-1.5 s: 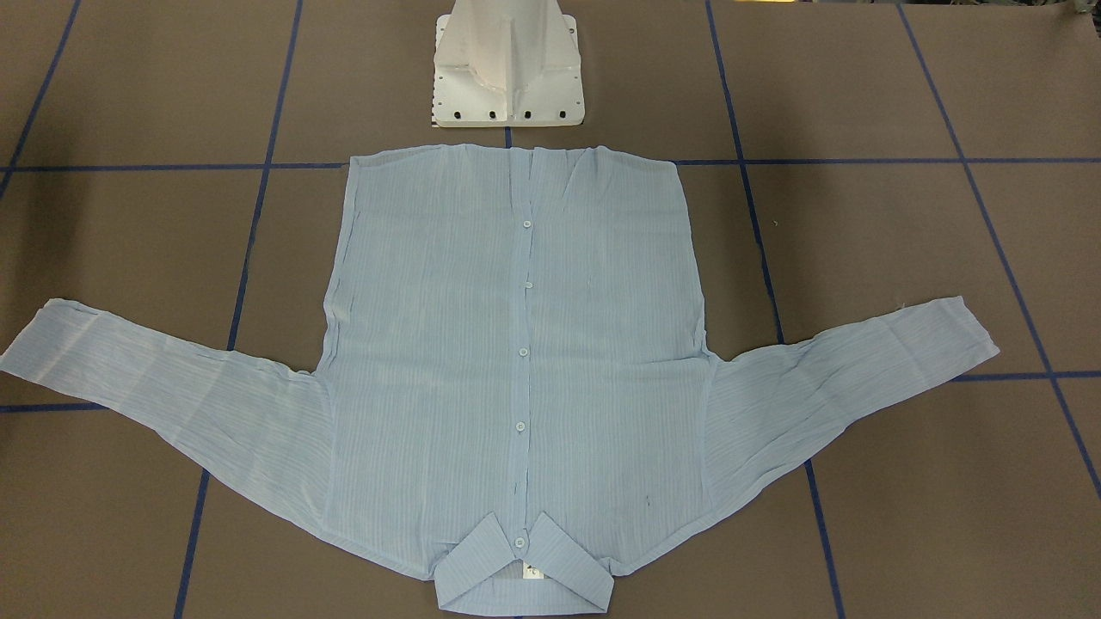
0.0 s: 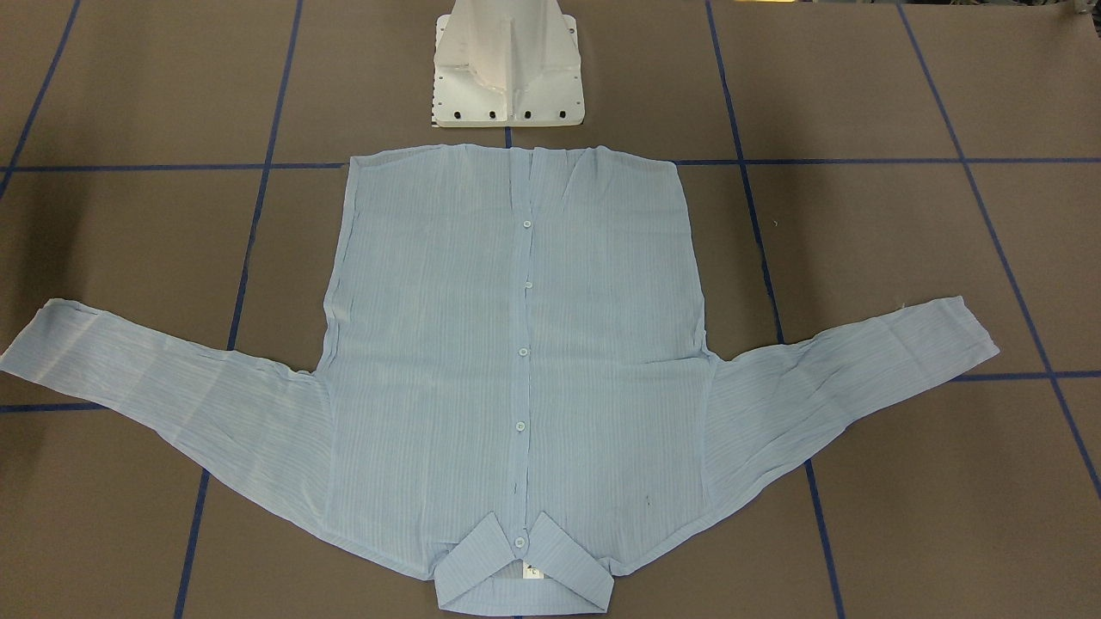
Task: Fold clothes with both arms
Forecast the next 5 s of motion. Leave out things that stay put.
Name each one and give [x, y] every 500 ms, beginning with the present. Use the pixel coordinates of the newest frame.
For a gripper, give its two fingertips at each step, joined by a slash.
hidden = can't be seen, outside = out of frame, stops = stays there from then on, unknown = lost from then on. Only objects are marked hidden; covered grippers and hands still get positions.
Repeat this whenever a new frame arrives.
light blue button-up shirt: [514, 375] [514, 375] [514, 375] [514, 375] [514, 375] [514, 375] [519, 375] [527, 375] [540, 374] [552, 374] [563, 373]
robot's right gripper: outside outside [21, 360]/outside [39, 361]/outside [38, 360]/outside [16, 359]/[12, 359] [15, 359]/[15, 359] [112, 358]/[111, 358] [347, 387]/[346, 387] [543, 393]/[542, 393] [603, 379]/[603, 379]

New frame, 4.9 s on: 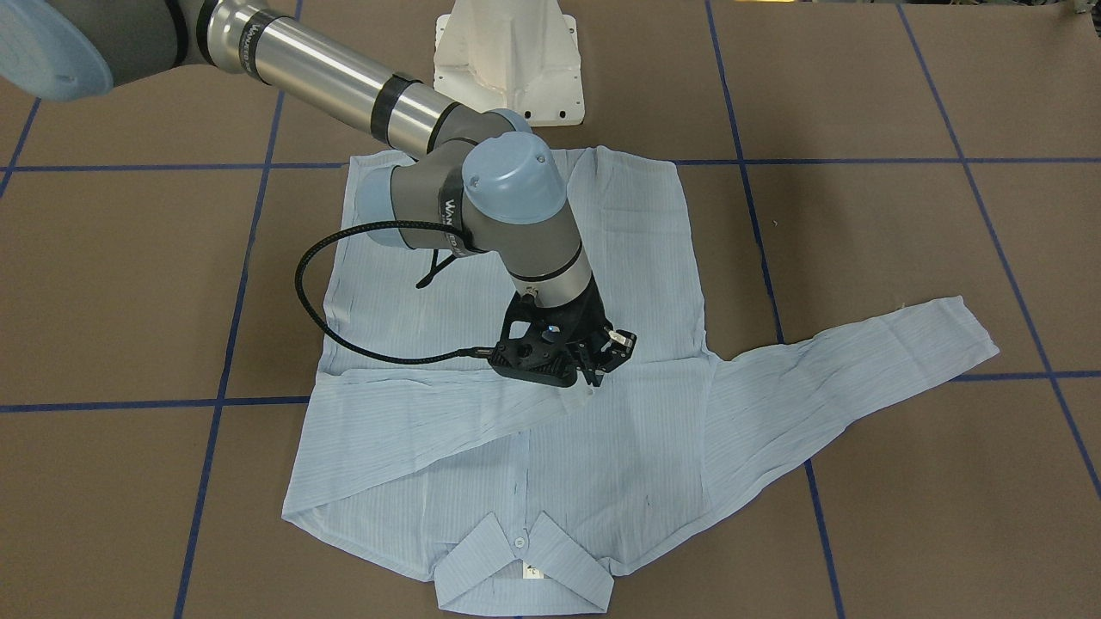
robot's left gripper: outside outside outside outside [1061, 338]/[1008, 336] [992, 317]/[947, 317] [981, 299]/[944, 300] [965, 300]/[933, 301] [952, 301]/[942, 301] [929, 311]/[929, 311] [830, 363]/[830, 363]
robot's right gripper: [597, 381]/[596, 381] [624, 371]/[616, 370] [665, 359]/[608, 349] [597, 350]/[532, 331] [461, 370]/[400, 349] [405, 381]/[345, 360] [393, 384]/[333, 362] [381, 387]/[322, 365] [371, 375]/[313, 354] [350, 380]/[293, 357] [287, 391]/[226, 371]

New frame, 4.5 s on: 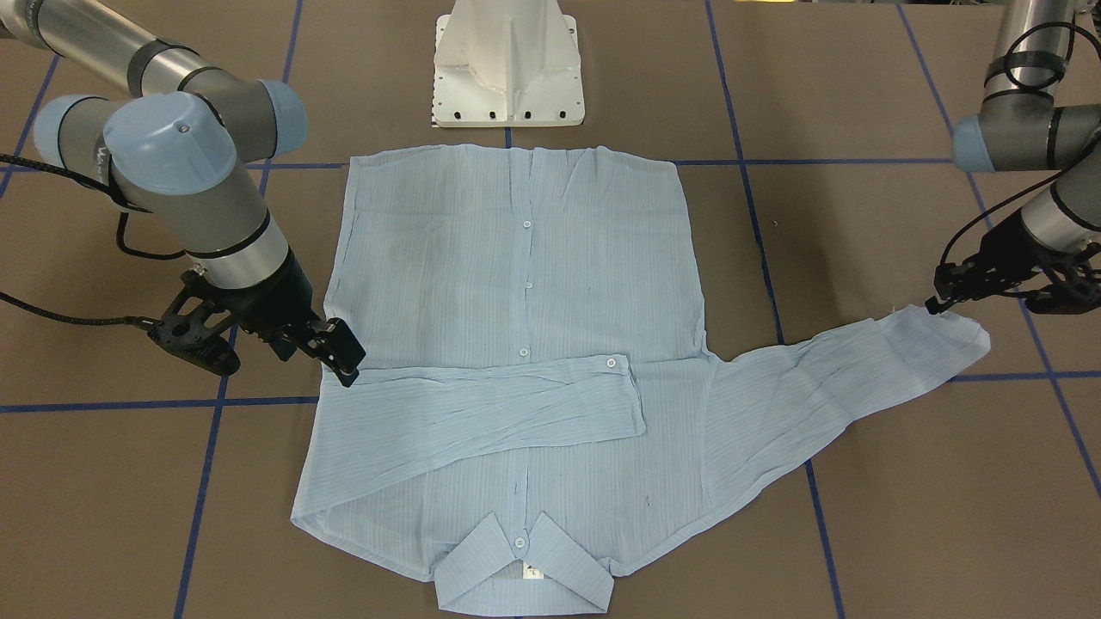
light blue button-up shirt: [563, 373] [542, 373] [527, 372] [514, 370] stops
robot's left gripper: [930, 311]/[929, 311] [832, 363]/[831, 363] [590, 361]/[590, 361] [427, 336]/[426, 336] [398, 321]/[391, 322] [436, 288]/[384, 293] [579, 264]/[528, 258] [638, 276]/[586, 268] [645, 278]/[594, 270] [651, 279]/[600, 273] [653, 281]/[603, 276]
robot's right gripper: [351, 380]/[293, 357] [287, 391]/[226, 371] [199, 403]/[134, 384] [142, 378]/[75, 361] [143, 365]/[77, 349] [206, 327]/[145, 313] [326, 238]/[277, 220] [379, 167]/[340, 144] [374, 169]/[339, 146] [370, 180]/[337, 156] [368, 179]/[342, 161]

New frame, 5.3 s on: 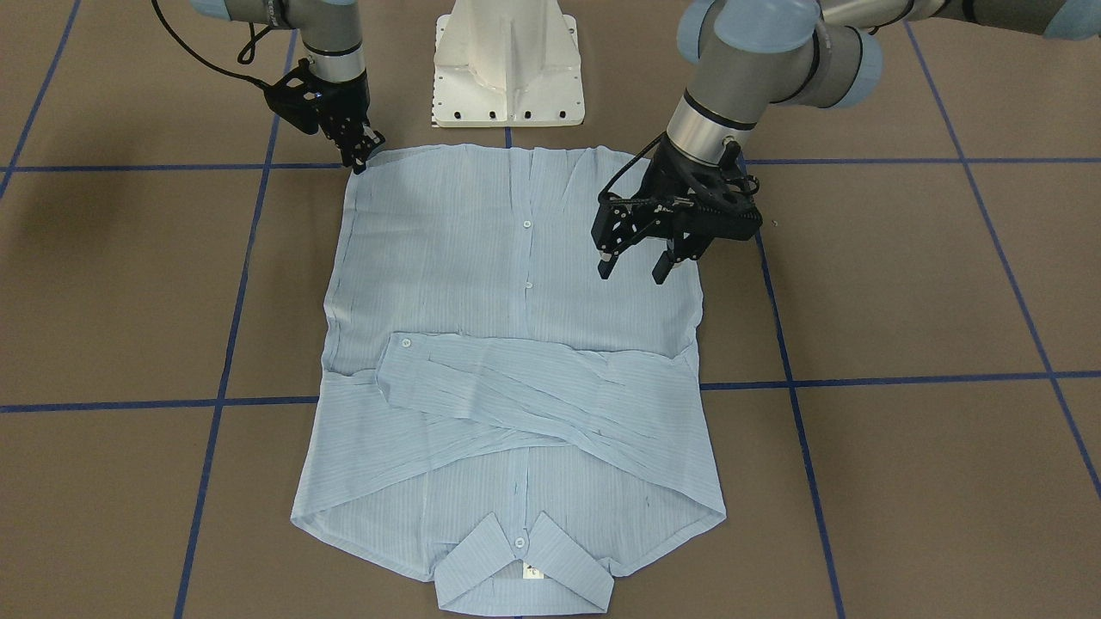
light blue button-up shirt: [514, 370] [514, 369] [514, 368] [514, 368] [514, 367] [514, 367] [514, 366] [514, 366] [513, 357] [510, 342] [507, 327]
robot's left gripper: [654, 282]/[604, 277] [670, 273]/[621, 269] [717, 206]/[677, 207] [698, 154]/[668, 159] [673, 144]/[644, 150] [676, 155]/[649, 161] [680, 167]/[656, 172] [673, 173]/[653, 177] [658, 168]/[658, 169] [642, 121]/[642, 121] [647, 76]/[647, 76]
robot's right gripper: [364, 175]/[348, 164] [361, 159]/[361, 159] [364, 147]/[364, 147] [364, 145]/[364, 145] [363, 144]/[363, 144] [363, 144]/[363, 144] [362, 144]/[362, 144] [361, 145]/[360, 145] [357, 144]/[357, 144] [338, 125]/[338, 125] [324, 111]/[324, 111]

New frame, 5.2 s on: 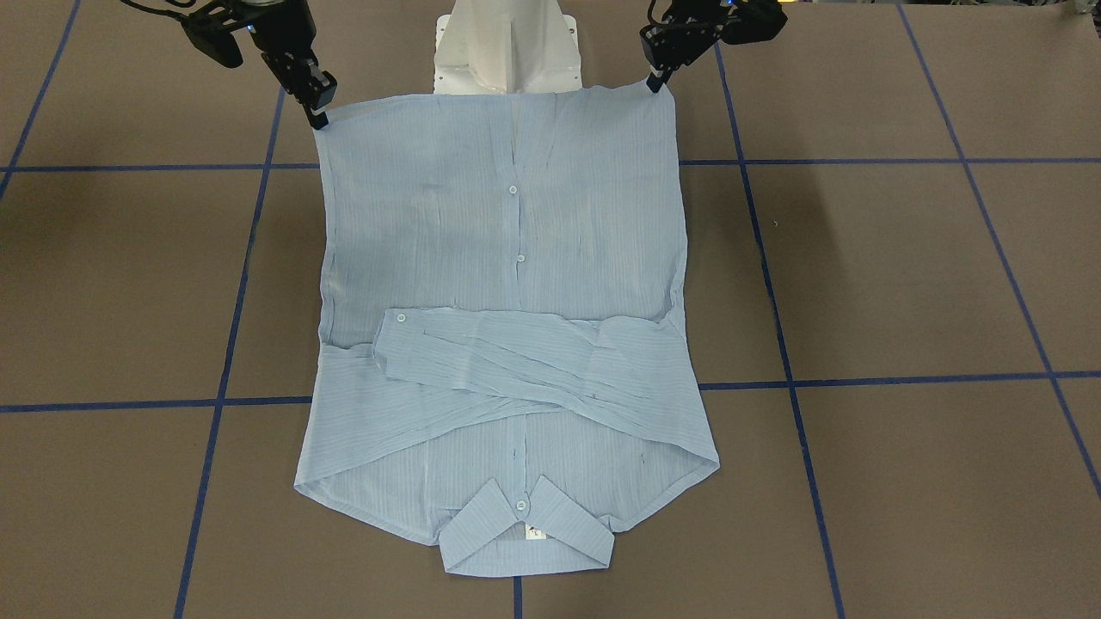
light blue button-up shirt: [506, 322] [507, 366] [508, 397] [510, 405] [511, 411] stops
robot's left gripper: [652, 91]/[651, 91] [666, 206]/[665, 206] [697, 303]/[696, 303] [700, 401]/[700, 402] [700, 435]/[699, 435] [711, 451]/[711, 451] [713, 454]/[713, 454] [729, 456]/[711, 465] [756, 465]/[733, 476] [786, 476]/[761, 487] [805, 481]/[780, 492]
robot's right gripper: [322, 127]/[322, 127] [316, 194]/[315, 194] [299, 294]/[298, 294] [290, 392]/[290, 392] [300, 448]/[299, 447] [300, 461]/[300, 461] [291, 466]/[290, 465] [318, 477]/[286, 444] [309, 389]/[269, 353] [334, 325]/[299, 293] [340, 318]/[314, 295]

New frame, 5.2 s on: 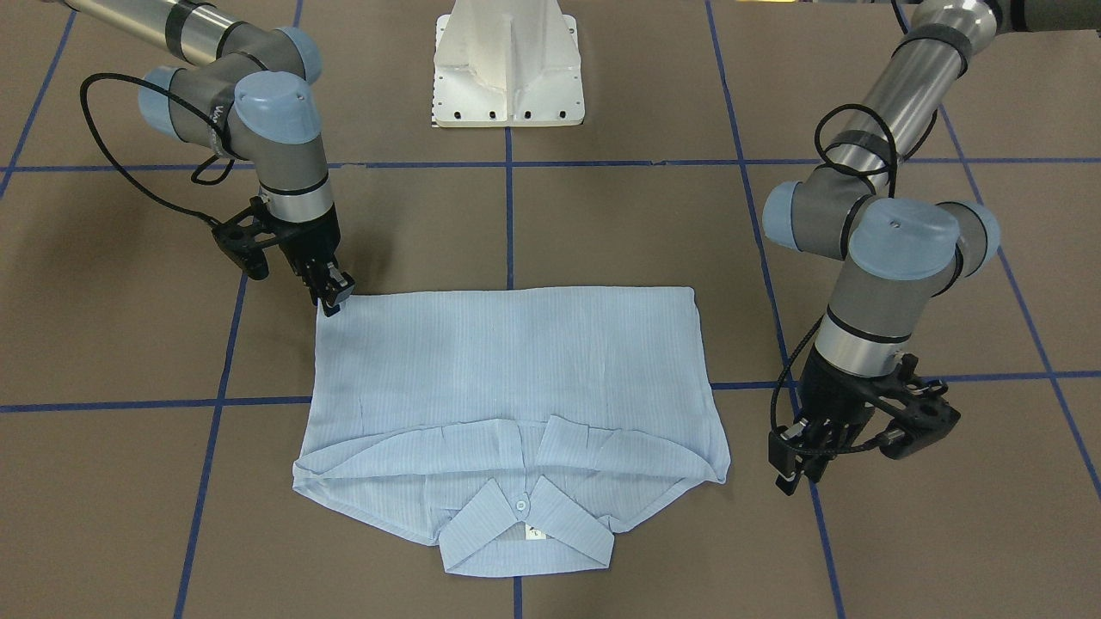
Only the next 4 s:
light blue button-up shirt: [511, 418] [508, 412] [453, 305] [427, 253] [427, 254] [427, 254] [438, 262] [460, 276] [481, 290]
robot's left gripper: [809, 480]/[784, 491] [812, 477]/[788, 488] [780, 423]/[756, 430] [684, 284]/[652, 283] [632, 206]/[586, 211] [606, 213]/[567, 221] [602, 229]/[571, 237] [601, 253]/[600, 253] [646, 331]/[646, 331]
robot's right gripper: [334, 315]/[321, 303] [325, 284]/[324, 284] [348, 128]/[347, 127] [366, 63]/[349, 52] [364, 122]/[321, 91] [341, 223]/[293, 190] [324, 263]/[272, 231] stops

